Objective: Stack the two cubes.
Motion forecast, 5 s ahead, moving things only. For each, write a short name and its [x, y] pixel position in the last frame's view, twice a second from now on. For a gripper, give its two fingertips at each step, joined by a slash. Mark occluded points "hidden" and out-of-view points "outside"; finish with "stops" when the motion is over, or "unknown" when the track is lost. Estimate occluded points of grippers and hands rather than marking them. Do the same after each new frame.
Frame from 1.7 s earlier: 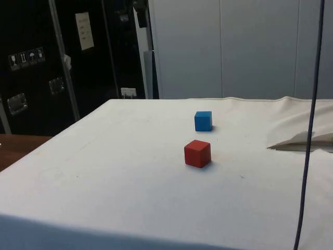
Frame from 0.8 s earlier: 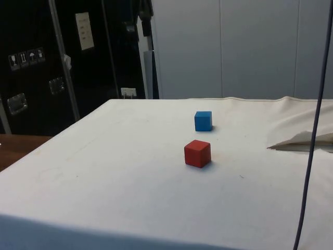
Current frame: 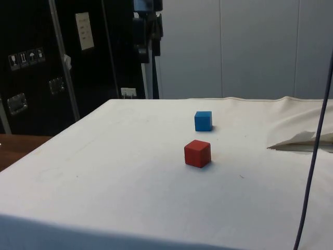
black robot gripper: [145, 63]/[157, 56] [156, 68]/[165, 61] [167, 74]/[173, 67] [178, 81]/[182, 73] [187, 88]/[190, 80] [191, 95]/[194, 87] [196, 102]/[200, 92] [199, 106]/[204, 97] [200, 111]/[205, 101] [201, 115]/[206, 106] [201, 118]/[207, 109]

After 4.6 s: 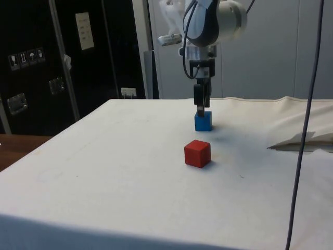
blue cube: [203, 121] [203, 121] [203, 121] [204, 121] [204, 120] [203, 119] [199, 115] [196, 110] [194, 105] [193, 101] [193, 99]
black robot gripper: [201, 116]/[207, 107] [202, 119]/[207, 109] [202, 121]/[208, 112] [203, 123]/[208, 115] [204, 124]/[206, 119] [203, 124]/[205, 118] [199, 119]/[202, 114] [196, 114]/[199, 109] [194, 109]/[198, 104] [193, 105]/[197, 101] [193, 103]/[196, 98]

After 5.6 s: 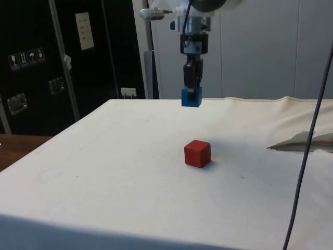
blue cube: [191, 96] [191, 97] [192, 98] [195, 100] [195, 104] [194, 110] [194, 118] [194, 124] [194, 131] [196, 135] [197, 136]
black robot gripper: [191, 100]/[195, 95] [190, 101]/[194, 96] [191, 102]/[194, 98] [195, 104]/[197, 99] [195, 109]/[198, 103] [194, 114]/[196, 108] [194, 124]/[197, 117] [193, 130]/[196, 123] [193, 137]/[197, 129] [196, 141]/[199, 133] [197, 142]/[200, 135]

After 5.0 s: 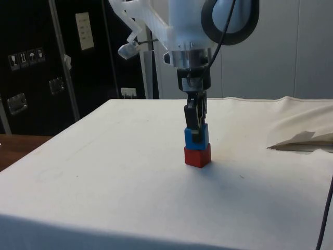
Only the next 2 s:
black robot gripper: [197, 142]/[200, 135] [194, 144]/[197, 136] [194, 144]/[197, 136] [191, 142]/[199, 130] [189, 133]/[197, 120]

